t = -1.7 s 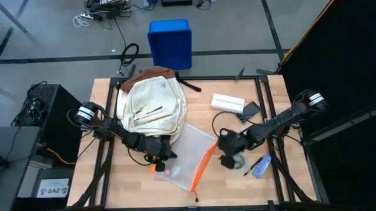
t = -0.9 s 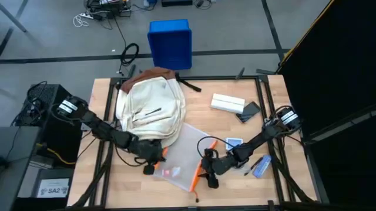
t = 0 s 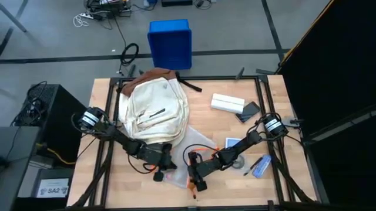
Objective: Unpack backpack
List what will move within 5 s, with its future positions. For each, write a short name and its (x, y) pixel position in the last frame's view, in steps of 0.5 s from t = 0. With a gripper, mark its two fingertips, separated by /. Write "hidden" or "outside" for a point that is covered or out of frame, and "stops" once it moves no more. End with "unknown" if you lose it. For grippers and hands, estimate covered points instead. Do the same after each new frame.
mesh pouch with orange zipper: (184, 156) (184, 157) (183, 157) (184, 156) (188, 155) (191, 155) stops
small pink item: (169, 175) (169, 176) (170, 176) (175, 172) (179, 170) (181, 169) (182, 169) (183, 170) stops
left gripper: (177, 166)/(177, 168) (173, 171)/(172, 173) (168, 176)/(168, 178) (175, 177)/(174, 179) (177, 175)/(177, 177) (178, 174)/(178, 176) (178, 174)/(177, 176) (177, 175)/(177, 176) (177, 174)/(177, 176) (178, 170)/(177, 172) (179, 168)/(179, 170)
right gripper: (182, 175)/(182, 177) (181, 174)/(182, 177) (181, 173)/(182, 178) (180, 171)/(182, 178) (182, 169)/(183, 176) (190, 169)/(191, 176) (206, 168)/(207, 174) (214, 170)/(215, 174) (213, 174)/(213, 179) (206, 176)/(207, 184) (200, 173)/(201, 183)

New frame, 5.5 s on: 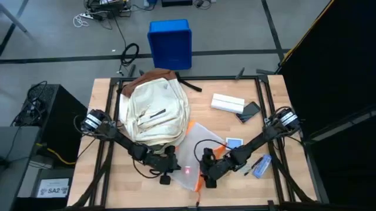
small pink item: (187, 170) (186, 171) (186, 170) (186, 170) (190, 172) (203, 171) (216, 166) hidden hidden hidden hidden
left gripper: (181, 168)/(180, 169) (183, 168)/(182, 170) (183, 168)/(183, 170) (184, 169)/(183, 171) (183, 168)/(183, 170) (182, 168)/(181, 170) (181, 169)/(180, 171) (181, 169)/(180, 171) (182, 166)/(181, 170) (183, 163)/(182, 169) (182, 156)/(180, 164)
right gripper: (194, 168)/(196, 177) (186, 167)/(187, 175) (185, 167)/(186, 174) (184, 168)/(186, 173) (189, 170)/(190, 175) (201, 168)/(203, 174) (214, 158)/(216, 165) (213, 138)/(216, 142) (209, 134)/(210, 139) (204, 130)/(204, 137) (199, 126)/(198, 134)

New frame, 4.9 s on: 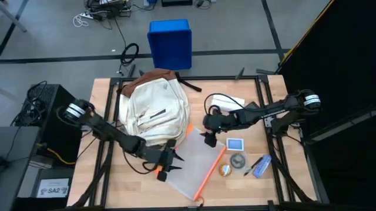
left gripper: (184, 161)/(182, 168) (173, 140)/(172, 148) (162, 121)/(162, 129) (160, 117)/(161, 125) (160, 115)/(161, 123) (161, 113)/(162, 121) (163, 114)/(162, 122) (163, 118)/(163, 125) (164, 119)/(163, 127) (164, 118)/(163, 125) (164, 116)/(164, 124)
right gripper: (201, 127)/(200, 134) (193, 126)/(192, 134) (187, 124)/(186, 133) (186, 121)/(185, 130) (186, 117)/(185, 125) (187, 112)/(186, 120) (192, 115)/(190, 122) (201, 119)/(200, 127) (208, 122)/(207, 130) (210, 122)/(209, 130) (211, 123)/(210, 130)

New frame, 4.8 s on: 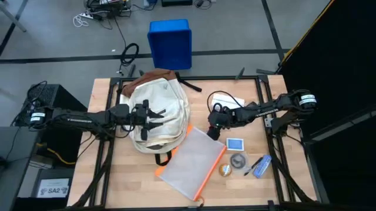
small pink item: hidden hidden hidden (211, 127) (210, 127) (211, 158) (213, 171) hidden hidden hidden hidden
amber tape roll: (225, 170) (225, 170) (225, 170) (225, 170) (225, 170) (225, 170) (231, 171) (234, 171) stops
left gripper: (164, 117)/(163, 124) (164, 116)/(164, 124) (165, 117)/(164, 124) (165, 117)/(165, 124) (165, 117)/(165, 124) (165, 117)/(165, 124) (165, 117)/(165, 124) (165, 122)/(164, 129) (166, 132)/(164, 139) (174, 162)/(169, 168) (180, 166)/(175, 172)
right gripper: (211, 123)/(210, 130) (211, 123)/(210, 130) (211, 124)/(210, 130) (212, 124)/(210, 130) (210, 124)/(209, 130) (210, 156)/(210, 162) (212, 168)/(213, 174) (212, 166)/(213, 172) (212, 163)/(213, 169) stops

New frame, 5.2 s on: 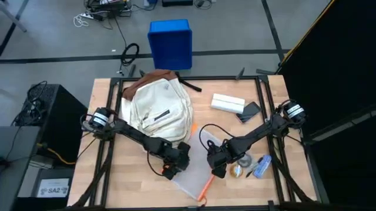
mesh pouch with orange zipper: (195, 162) (194, 161) (191, 161) (191, 161) (191, 161) (189, 158) (188, 157) stops
small pink item: hidden hidden hidden (209, 178) (209, 184) (201, 174) (198, 171) (197, 171) (197, 168) stops
left gripper: (183, 168)/(177, 173) (182, 160)/(176, 166) (178, 161)/(173, 168) (182, 176)/(177, 182) (189, 179)/(183, 189) (191, 175)/(186, 187) (191, 170)/(187, 182) (191, 164)/(188, 176) (193, 162)/(191, 173) stops
right gripper: (211, 162)/(212, 168) (211, 162)/(212, 168) (211, 164)/(212, 170) (208, 175)/(209, 181) (207, 181)/(209, 187) (200, 171)/(201, 177) (197, 168)/(198, 174) (196, 168)/(197, 173) (196, 165)/(197, 171) stops

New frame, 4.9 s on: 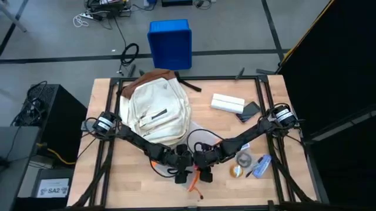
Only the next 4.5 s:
mesh pouch with orange zipper: (186, 155) (187, 154) (186, 154) (183, 151) (182, 151) (182, 149) (180, 146) (177, 143) (174, 142) (173, 141)
small pink item: (197, 166) (197, 166) (204, 175) (201, 177) (195, 171) (191, 165) (190, 162) stops
left gripper: (195, 162)/(193, 172) (195, 162)/(193, 167) (193, 160)/(191, 163) (188, 156)/(187, 159) (187, 159)/(185, 167) (186, 167)/(184, 176) (183, 168)/(181, 173) (178, 165)/(177, 168) (175, 163)/(173, 166) (175, 162)/(173, 165)
right gripper: (196, 164)/(197, 169) (196, 163)/(197, 169) (202, 172)/(204, 178) (200, 174)/(201, 180) (194, 168)/(195, 174) (190, 162)/(191, 168) (188, 159)/(190, 165) stops

